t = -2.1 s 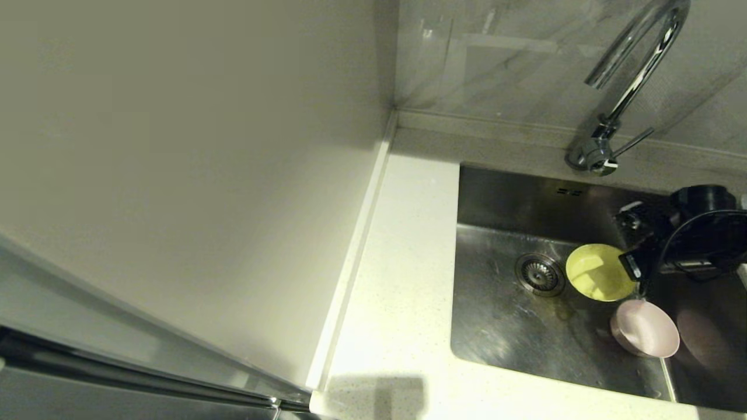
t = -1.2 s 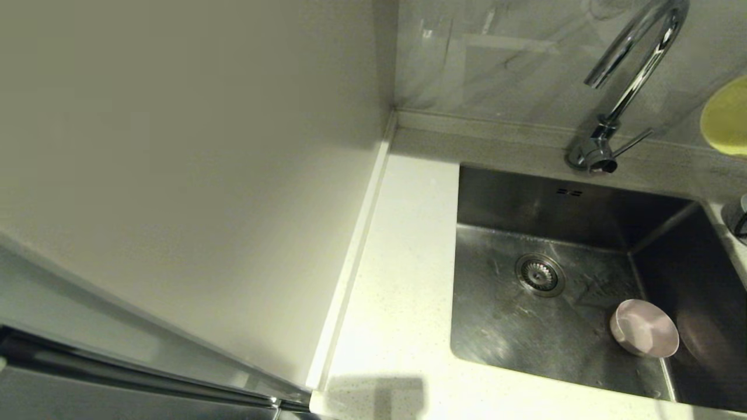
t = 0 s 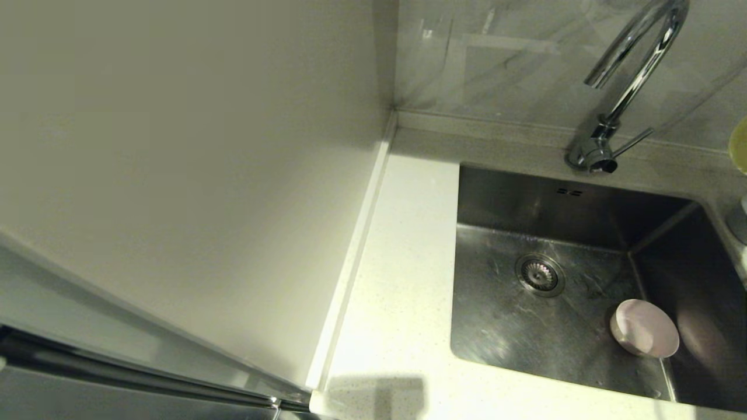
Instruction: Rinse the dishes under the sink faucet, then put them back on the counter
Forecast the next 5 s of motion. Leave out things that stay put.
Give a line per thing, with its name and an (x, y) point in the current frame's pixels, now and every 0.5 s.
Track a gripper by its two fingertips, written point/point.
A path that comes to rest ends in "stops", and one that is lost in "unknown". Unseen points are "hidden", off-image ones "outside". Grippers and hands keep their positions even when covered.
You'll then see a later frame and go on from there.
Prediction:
robot's right gripper: outside outside outside outside outside outside outside outside outside outside (698, 303)/outside

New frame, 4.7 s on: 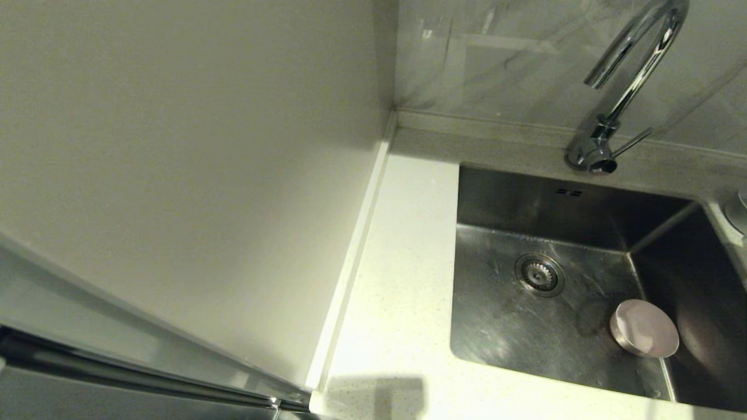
pink bowl: (644, 328) (644, 328) (644, 328) (644, 328) (644, 328) (644, 328) (647, 333) (648, 337) (653, 339) (657, 341) (666, 340)
robot's right gripper: (744, 249)/outside (690, 333)/(746, 319) (631, 324)/(696, 325) (610, 306)/(673, 314) (595, 304)/(652, 314) (606, 300)/(661, 311) (618, 315)/(673, 326) (616, 321)/(671, 328) (612, 330)/(665, 333) (618, 333)/(655, 334) (637, 330)/(638, 330)

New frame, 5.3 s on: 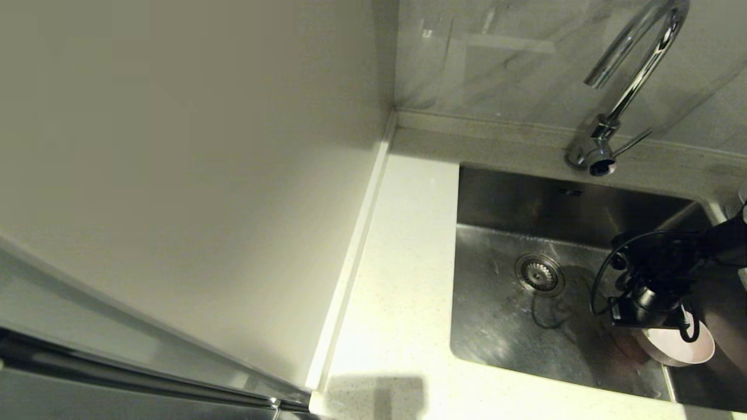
pink bowl: (676, 337) (617, 335) (520, 290) (471, 238) (488, 199) (546, 196) (581, 199) (657, 217) hidden hidden hidden
robot's right gripper: (635, 331)/(637, 331) (583, 328)/(584, 328) (500, 279)/(501, 279) (454, 201)/(454, 202) (492, 165)/(492, 166) (553, 165)/(553, 167) (587, 171)/(586, 172) (648, 197)/(648, 198) outside outside outside

